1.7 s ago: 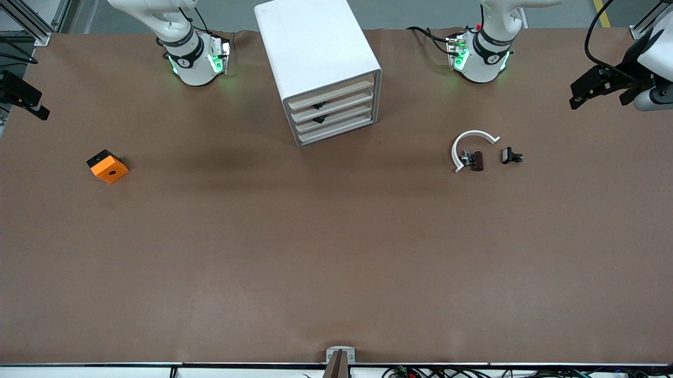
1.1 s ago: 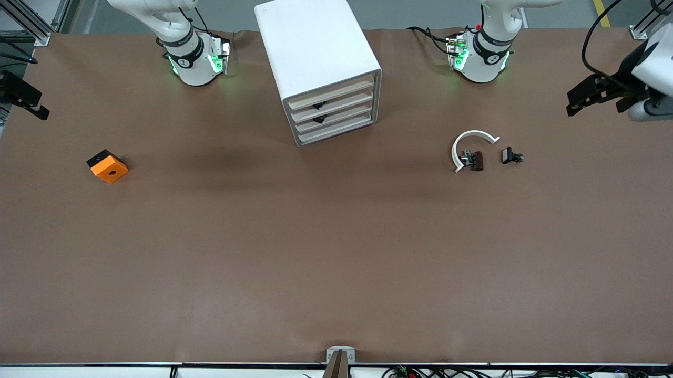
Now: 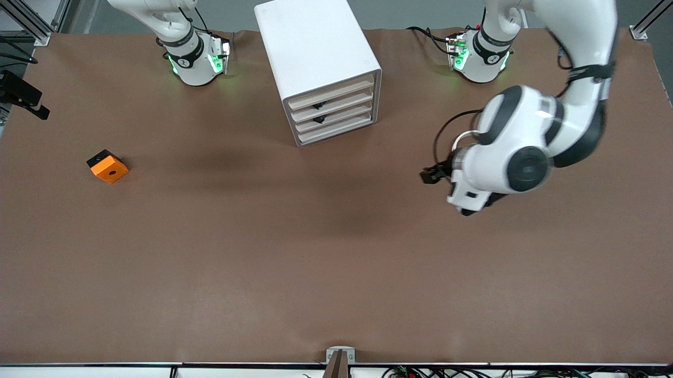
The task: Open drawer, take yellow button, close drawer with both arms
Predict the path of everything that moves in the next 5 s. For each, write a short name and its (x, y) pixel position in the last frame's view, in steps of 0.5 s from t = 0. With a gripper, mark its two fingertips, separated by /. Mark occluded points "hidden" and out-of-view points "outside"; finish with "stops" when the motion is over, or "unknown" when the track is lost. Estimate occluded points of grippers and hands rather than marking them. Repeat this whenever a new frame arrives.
white drawer: (322, 62) (322, 62) (322, 62) (322, 62) (322, 62) (322, 62) (322, 62) (324, 68) (331, 87) (339, 107) (341, 113)
yellow push button with black body: hidden hidden hidden hidden hidden hidden hidden hidden (335, 99) (343, 117) (345, 123)
robot's left gripper: (426, 171)/(455, 154) (385, 158)/(398, 129) (362, 139)/(370, 111) (349, 133)/(349, 110) (340, 121)/(338, 101) (337, 106)/(336, 91) (333, 95)/(332, 85) (334, 94)/(333, 91) (344, 119)/(344, 116) (354, 144)/(353, 141) (357, 166)/(357, 156)
robot's right gripper: (0, 115)/(46, 116) (0, 115)/(46, 116) outside/(46, 116) outside/(45, 116) outside/(42, 116) outside/(43, 116) outside/(41, 116) outside/(45, 116) outside/(45, 117) (31, 148)/(73, 150) (71, 168)/(108, 174)

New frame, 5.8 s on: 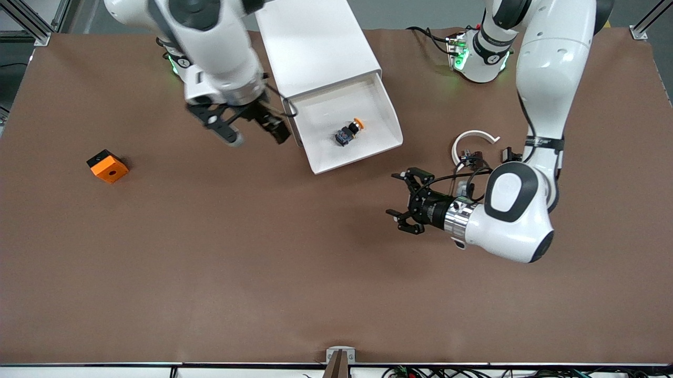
yellow push button with black body: (348, 132) (348, 132) (348, 132) (348, 132) (350, 132) (352, 132) (352, 132) (321, 143) (239, 176) (171, 221) (125, 227)
robot's left gripper: (388, 209)/(393, 176) (441, 214)/(453, 180) (495, 208)/(521, 182) (542, 191)/(574, 172) (572, 156)/(609, 145) (555, 144)/(595, 136) (556, 145)/(596, 137) (548, 155)/(588, 147) (494, 182)/(532, 179) (434, 197)/(467, 192) (384, 193)/(416, 187)
robot's right gripper: (253, 119)/(281, 140) (316, 116)/(338, 138) (331, 127)/(352, 149) (331, 130)/(352, 152) (332, 129)/(353, 150) (337, 130)/(354, 146) (341, 134)/(350, 143) (316, 141)/(327, 150) (224, 185)/(239, 190) (162, 230)/(176, 234) (115, 233)/(127, 236)

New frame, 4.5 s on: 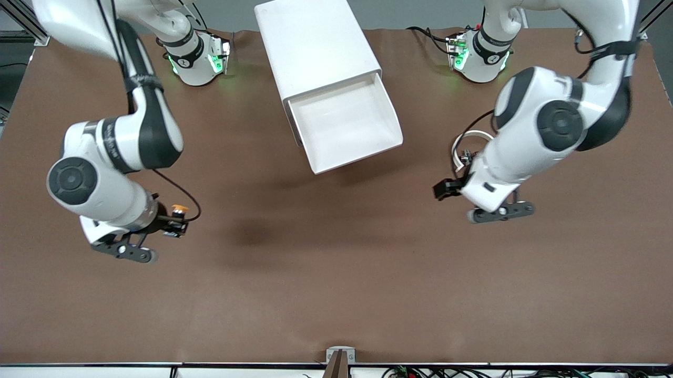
white drawer: (344, 122) (344, 122) (343, 120) (342, 118) (334, 100) (327, 78) (323, 64) stops
yellow push button with black body: (176, 220) (128, 226) (129, 227) (134, 228) stops
robot's left gripper: (440, 197)/(474, 192) (387, 194)/(419, 188) (360, 181)/(390, 174) (346, 169)/(375, 162) (333, 148)/(362, 143) (325, 127)/(354, 121) (321, 111)/(349, 105) (319, 108)/(346, 101) (327, 126)/(355, 116) (376, 182)/(405, 167) (449, 208)/(482, 193)
robot's right gripper: (167, 227)/(181, 231) (118, 235)/(131, 237) (116, 230)/(127, 233) (126, 232)/(137, 234) (116, 233)/(141, 236) (102, 235)/(130, 237) (71, 220)/(107, 219) (38, 194)/(80, 195) (21, 172)/(67, 172) (4, 138)/(51, 140) (9, 129)/(54, 131)

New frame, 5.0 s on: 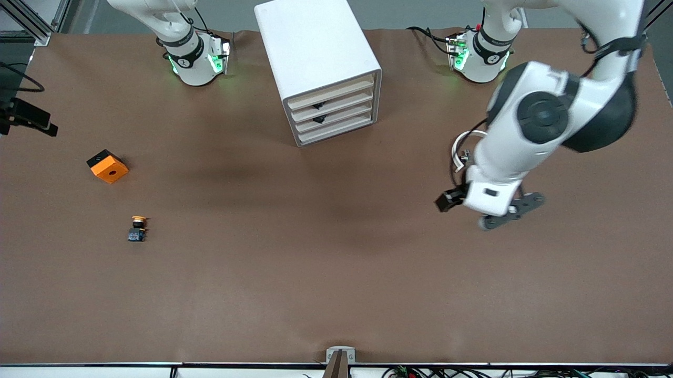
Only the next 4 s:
robot's left gripper: (446, 208)/(478, 192) (505, 193)/(543, 180) (566, 158)/(607, 151) (568, 122)/(610, 115) (567, 115)/(610, 109) (569, 111)/(614, 108) stops
robot's right gripper: (10, 130)/(55, 132) (14, 121)/(57, 123) (18, 113)/(61, 114) (18, 116)/(62, 114) (21, 115)/(64, 115) (23, 108)/(65, 110) (19, 103)/(62, 105) stops

